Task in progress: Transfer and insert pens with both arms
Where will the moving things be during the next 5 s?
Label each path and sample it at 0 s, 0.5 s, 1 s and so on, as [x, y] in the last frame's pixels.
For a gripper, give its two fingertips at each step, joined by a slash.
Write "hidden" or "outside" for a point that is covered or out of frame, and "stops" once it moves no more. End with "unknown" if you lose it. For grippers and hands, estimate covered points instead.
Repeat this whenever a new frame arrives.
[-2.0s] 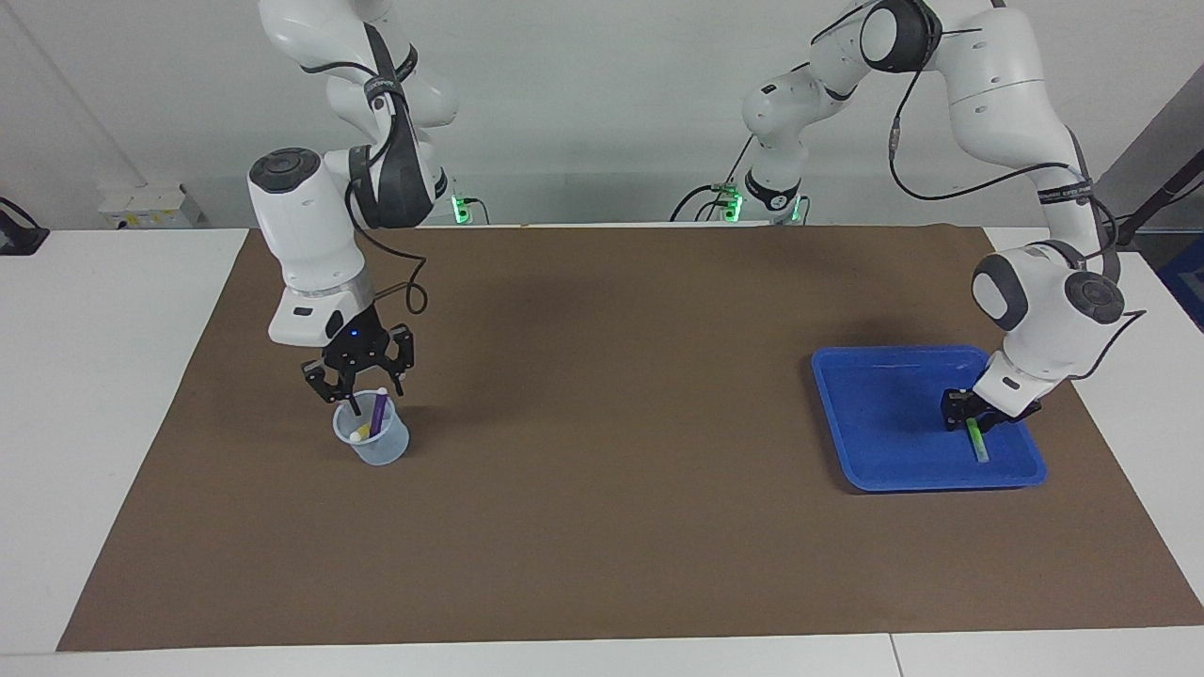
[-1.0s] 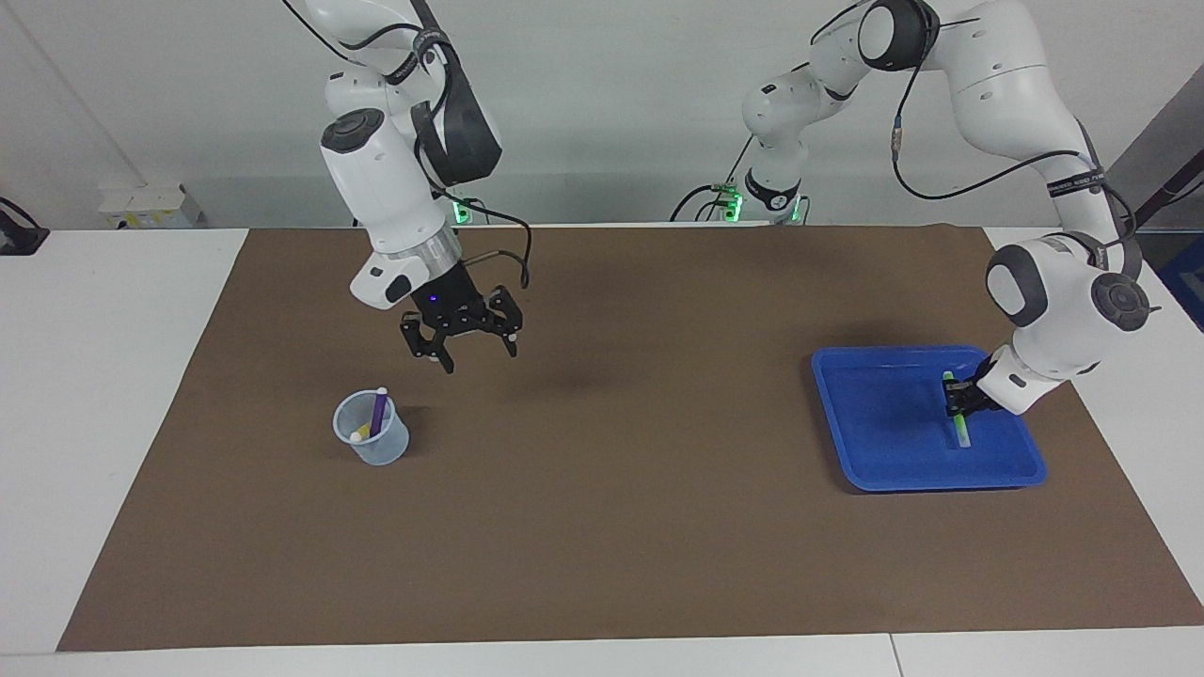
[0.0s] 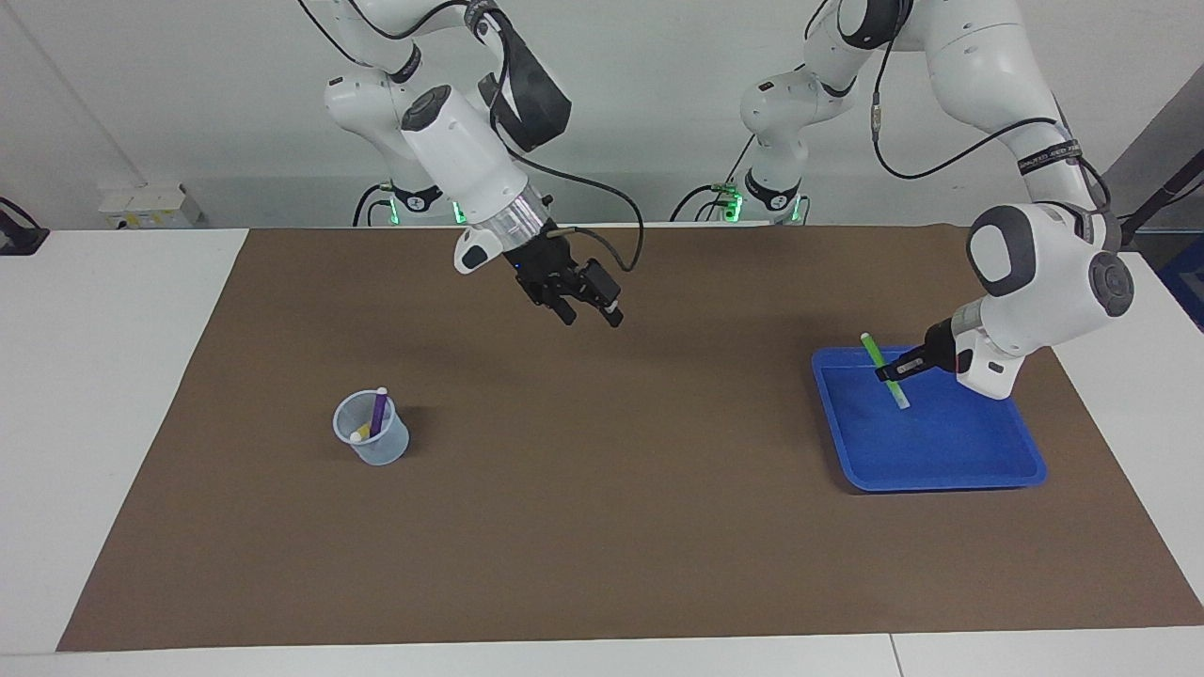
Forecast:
green pen: [884, 370] [845, 356] [797, 344] [756, 335] [713, 331] [696, 330] stops
robot's left gripper: [884, 378]/[890, 375] [845, 364]/[849, 358] [796, 354]/[800, 347] [753, 343]/[756, 335] [706, 337]/[708, 329] [685, 339]/[687, 330] [686, 339]/[687, 330] [686, 339]/[687, 330] [687, 340]/[689, 330] [688, 340]/[689, 331] [710, 355]/[715, 311]
robot's right gripper: [574, 322]/[617, 323] [593, 313]/[625, 322] [606, 312]/[636, 321] [636, 313]/[662, 318] [662, 312]/[687, 315] [664, 312]/[688, 314] [659, 317]/[683, 319] [660, 320]/[680, 321] stops

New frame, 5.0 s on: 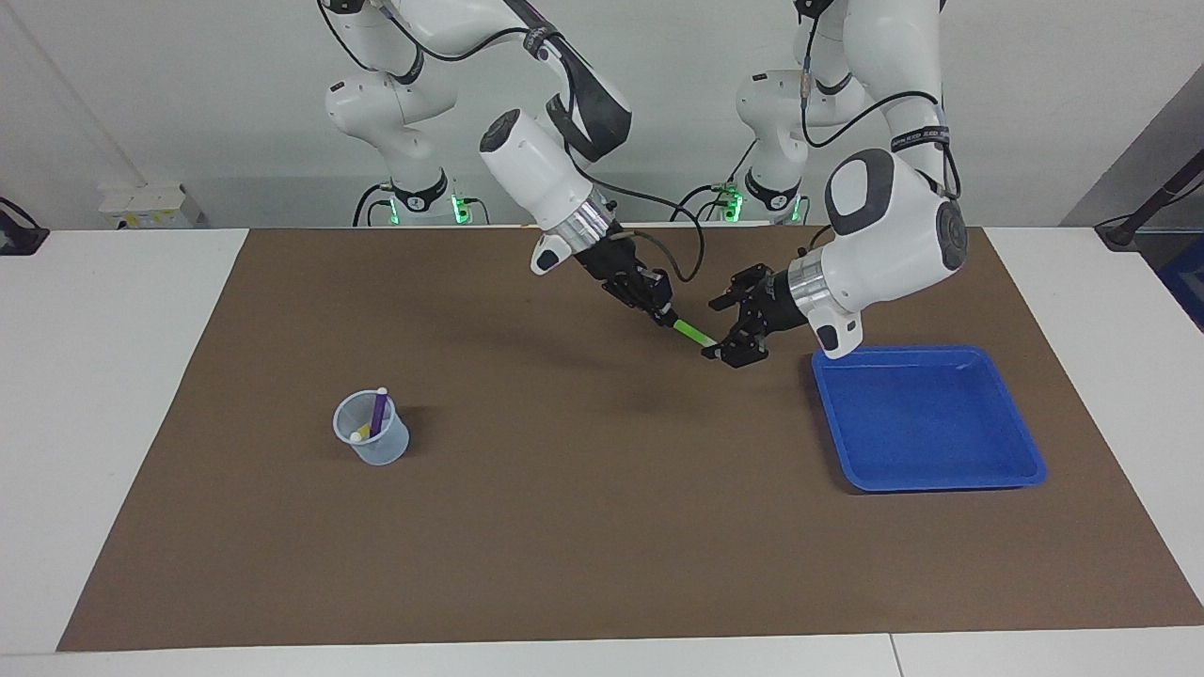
green pen: [689, 331] [636, 344] [523, 366] [436, 378] [353, 395] [349, 402] [355, 404] [364, 421] [371, 436] stops
robot's left gripper: [707, 355]/[713, 312] [744, 357]/[760, 315] [787, 336]/[828, 312] [842, 296]/[901, 288] [862, 263]/[931, 263] [886, 255]/[955, 254] [883, 248]/[952, 248] [904, 247]/[969, 244] [899, 246]/[965, 243] [892, 245]/[958, 244] [879, 244]/[946, 243]
robot's right gripper: [666, 323]/[673, 323] [620, 338]/[628, 337] [511, 365]/[522, 361] [427, 377]/[439, 372] [339, 389]/[351, 383] [341, 391]/[352, 385] [344, 395]/[357, 388] [321, 392]/[369, 370] [310, 356]/[376, 329] [313, 281]/[383, 260] [325, 251]/[395, 235]

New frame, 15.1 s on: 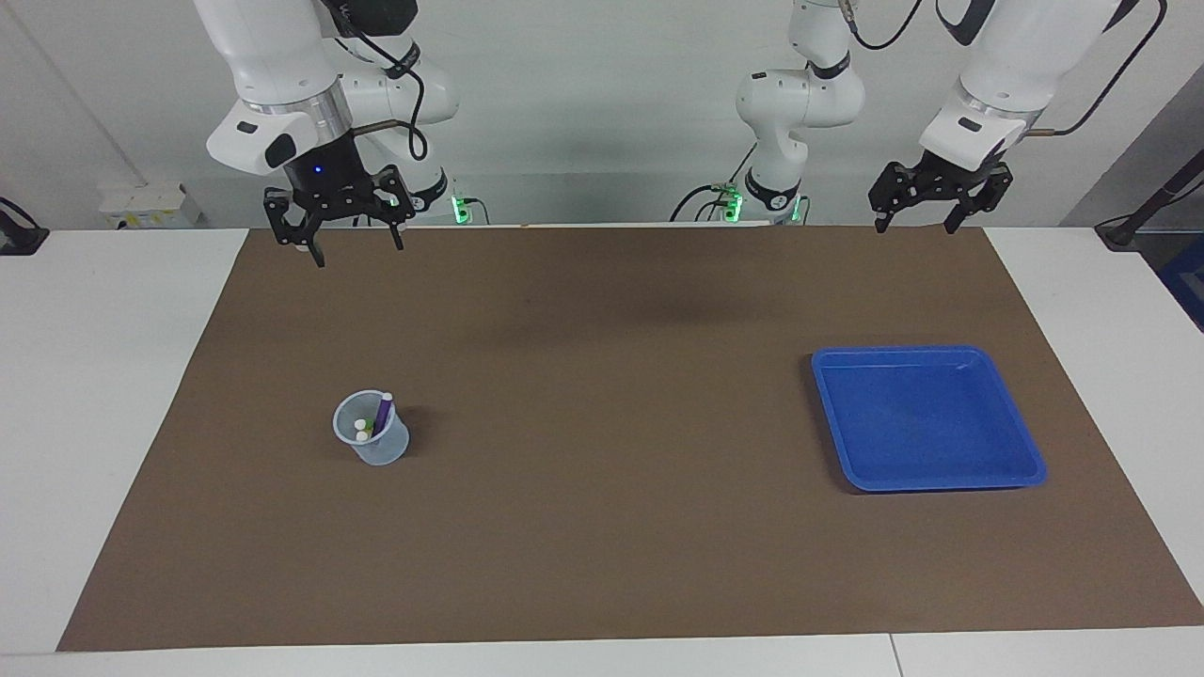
robot's right gripper: [324, 261]/[396, 246] [324, 261]/[396, 246] [325, 261]/[398, 246] [344, 259]/[415, 242] [346, 259]/[417, 241] [298, 263]/[371, 250] [306, 262]/[379, 248] [298, 264]/[372, 251] stops

